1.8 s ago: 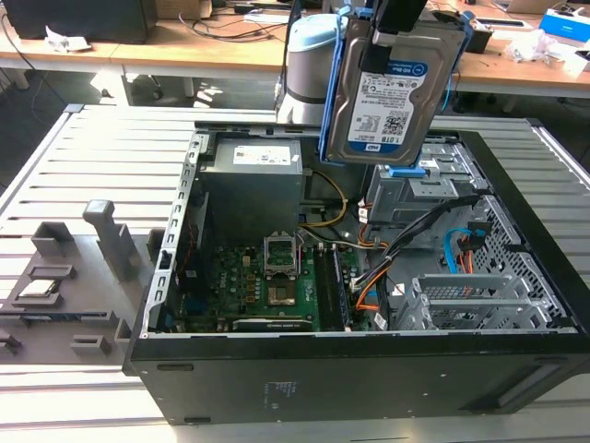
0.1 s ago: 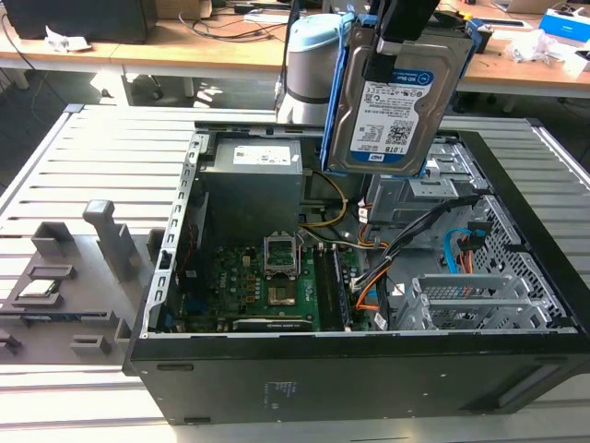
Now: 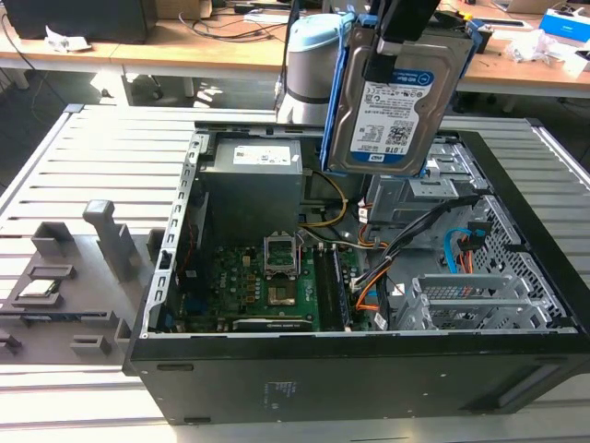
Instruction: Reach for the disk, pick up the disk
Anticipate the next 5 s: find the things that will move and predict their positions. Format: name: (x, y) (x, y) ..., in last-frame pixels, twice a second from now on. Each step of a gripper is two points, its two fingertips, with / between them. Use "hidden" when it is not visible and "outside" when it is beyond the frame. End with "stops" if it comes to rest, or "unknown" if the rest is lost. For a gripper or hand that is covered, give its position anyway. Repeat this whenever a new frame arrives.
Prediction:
hard disk in blue caddy: (393, 99) (394, 101) (396, 103) (397, 105) (399, 108) (401, 112) (404, 117) (408, 125) (412, 133) (415, 138) (418, 144)
gripper: (376, 48)/(381, 61) (378, 50)/(383, 63) (379, 52)/(384, 66) (380, 54)/(385, 68) (381, 56)/(386, 70) (383, 60)/(388, 75) (384, 64)/(390, 79) (388, 72)/(395, 88) (392, 78)/(398, 95) (394, 83)/(401, 100) (396, 88)/(404, 106)

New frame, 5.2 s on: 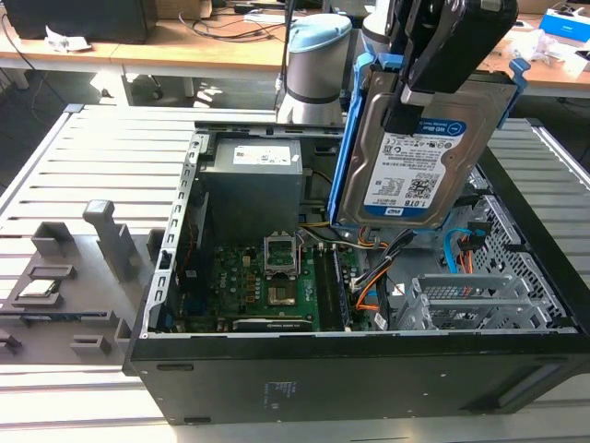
hard disk in blue caddy: (419, 147) (423, 153) (426, 160) (430, 167) (433, 173) (437, 180) (444, 184) (455, 183) (466, 183) (482, 187) (497, 191)
gripper: (398, 90)/(405, 109) (400, 96)/(408, 115) (403, 101)/(411, 122) (406, 107)/(415, 128) (409, 113)/(418, 135) (412, 119)/(421, 142) (416, 126)/(426, 151) (428, 129)/(439, 155) (446, 121)/(459, 147) (462, 121)/(476, 147) (487, 130)/(503, 156)

